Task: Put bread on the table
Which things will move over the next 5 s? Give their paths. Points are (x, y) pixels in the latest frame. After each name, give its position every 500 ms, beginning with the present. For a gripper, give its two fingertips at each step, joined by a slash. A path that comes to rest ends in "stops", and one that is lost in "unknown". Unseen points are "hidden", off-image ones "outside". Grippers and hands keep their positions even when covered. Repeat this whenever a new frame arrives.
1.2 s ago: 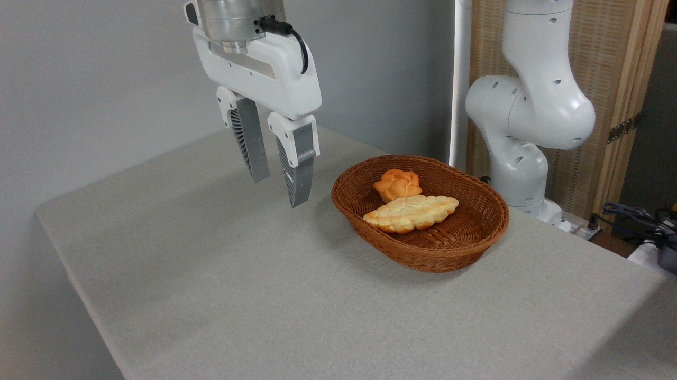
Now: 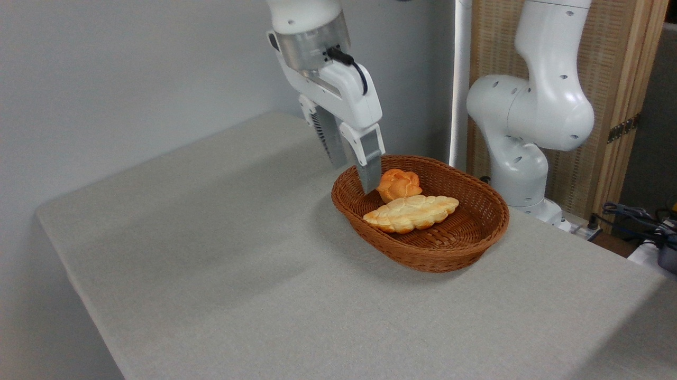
long pale braided bread: (410, 214) (410, 214) (410, 214) (410, 214) (410, 214) (411, 214) (410, 210) (381, 193) (336, 194) (319, 233) (301, 271)
white gripper with gray fingers: (340, 167)/(370, 192) (370, 187)/(398, 209) (376, 199)/(400, 224) (388, 207)/(411, 230) (392, 211)/(415, 233) (397, 215)/(415, 233) (397, 212)/(411, 226) (367, 194)/(381, 208) (319, 180)/(338, 195) (298, 180)/(325, 199) (278, 180)/(311, 202)

